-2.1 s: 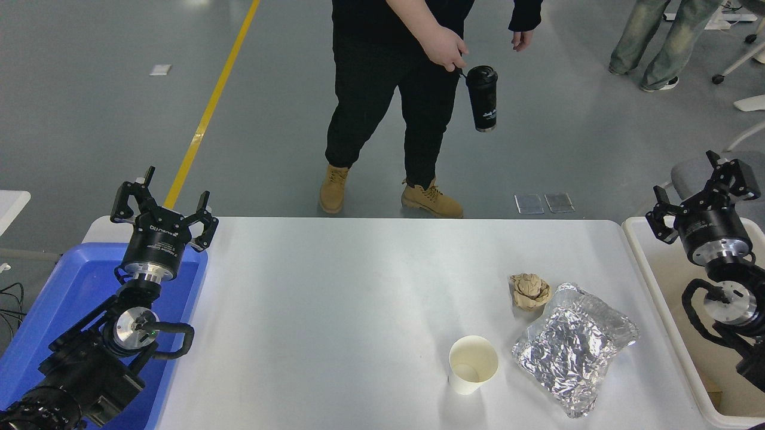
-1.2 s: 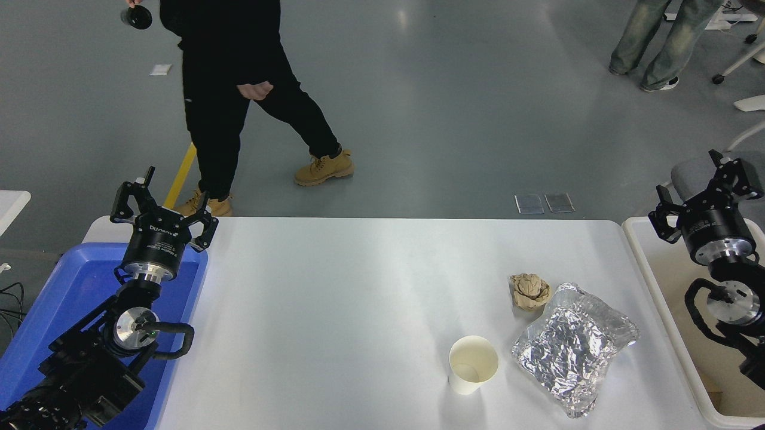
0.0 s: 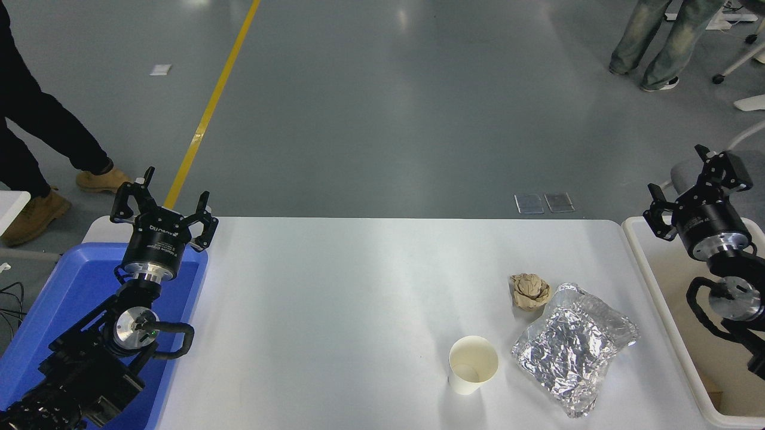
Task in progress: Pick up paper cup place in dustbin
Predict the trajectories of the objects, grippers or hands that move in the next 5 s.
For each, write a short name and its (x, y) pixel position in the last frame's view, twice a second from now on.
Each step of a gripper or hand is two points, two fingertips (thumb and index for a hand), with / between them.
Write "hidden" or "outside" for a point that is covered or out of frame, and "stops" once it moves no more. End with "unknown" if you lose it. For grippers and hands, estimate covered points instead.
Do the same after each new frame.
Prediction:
white paper cup: (473, 364) (473, 364) (473, 364) (473, 364) (473, 364) (473, 364) (473, 364) (473, 364) (473, 364) (473, 360) (478, 315)
black drink bottle: hidden hidden hidden hidden (19, 119) (135, 136) (281, 121) (334, 128) (480, 146) (491, 120) (501, 131)
person's bottle-holding hand: outside outside outside outside outside (147, 104)/(140, 110) (261, 77)/(255, 86) (342, 91)/(335, 97) (479, 106)/(471, 113) (492, 79)/(491, 91) (521, 89)/(516, 103)
person's free hand: outside outside outside outside (100, 19)/(112, 30) outside outside (441, 16)/(448, 23) outside (618, 50)/(623, 56) outside
robot's right gripper: (695, 149)/(651, 185) (660, 134)/(660, 178) (636, 148)/(678, 174) (580, 157)/(637, 174) (516, 226)/(576, 238) (498, 266)/(557, 275) (486, 322)/(540, 328) (483, 356)/(533, 361) (489, 365)/(523, 369) (502, 363)/(502, 363) (488, 330)/(488, 330)

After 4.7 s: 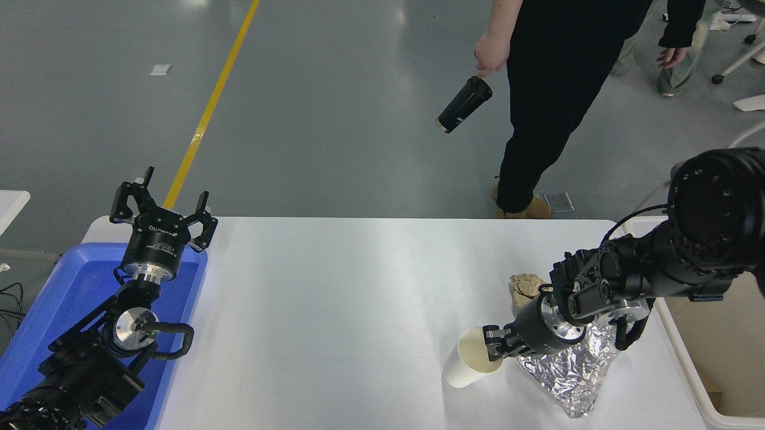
white paper cup: (472, 357) (483, 286) (504, 216) (530, 169) (573, 149) (675, 144) (760, 184) (744, 242) (727, 288) hidden hidden
black drink bottle: (465, 104) (526, 150) (562, 177) hidden hidden (594, 153) (595, 154) (593, 155) (610, 152) (594, 153) (601, 153)
person's bottle-holding hand: (479, 64)/(483, 76) (550, 106)/(539, 121) (593, 126)/(573, 139) (608, 108)/(591, 112) (626, 98)/(614, 101) (622, 113)/(609, 117) (627, 116)/(614, 119) stops
robot's right gripper: (495, 357)/(495, 357) (495, 298)/(495, 298) (537, 208)/(537, 208) (563, 165)/(563, 165) (593, 156)/(593, 156) (721, 150)/(721, 150) outside (762, 262)/(762, 262) (739, 307)/(739, 307) (743, 291)/outside (720, 206)/(751, 245)

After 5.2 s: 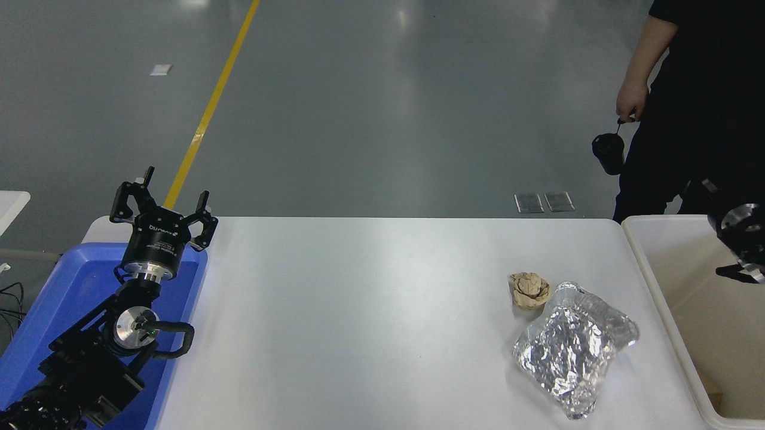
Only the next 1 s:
black drink bottle: (608, 153) (580, 153) (609, 149)
person's bottle-holding hand: (635, 117)/(622, 121) (620, 116)/(605, 119) (634, 110)/(620, 112)
robot's right gripper: (689, 161)/(726, 194) (626, 125)/(671, 151) (586, 140)/(639, 162)

